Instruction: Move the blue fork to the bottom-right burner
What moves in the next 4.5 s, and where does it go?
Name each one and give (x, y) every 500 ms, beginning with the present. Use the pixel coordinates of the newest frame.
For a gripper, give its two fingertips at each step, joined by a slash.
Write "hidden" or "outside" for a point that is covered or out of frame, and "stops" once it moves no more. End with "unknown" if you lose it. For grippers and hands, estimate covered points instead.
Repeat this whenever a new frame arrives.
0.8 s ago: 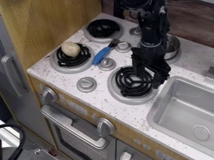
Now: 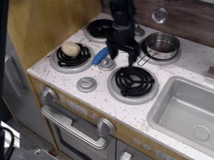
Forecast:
blue-handled fork: (105, 52) (105, 52) (105, 52) (105, 52) (106, 52) (126, 63) (134, 82) (137, 85) (135, 84) (130, 82)
black robot gripper: (113, 59)/(131, 66) (103, 48)/(119, 55) (97, 51)/(113, 56) (96, 53)/(110, 57) (101, 54)/(108, 57) (123, 63)/(131, 66) (131, 80)/(140, 85) (134, 84)/(142, 89) (132, 83)/(140, 87) (123, 81)/(137, 88)

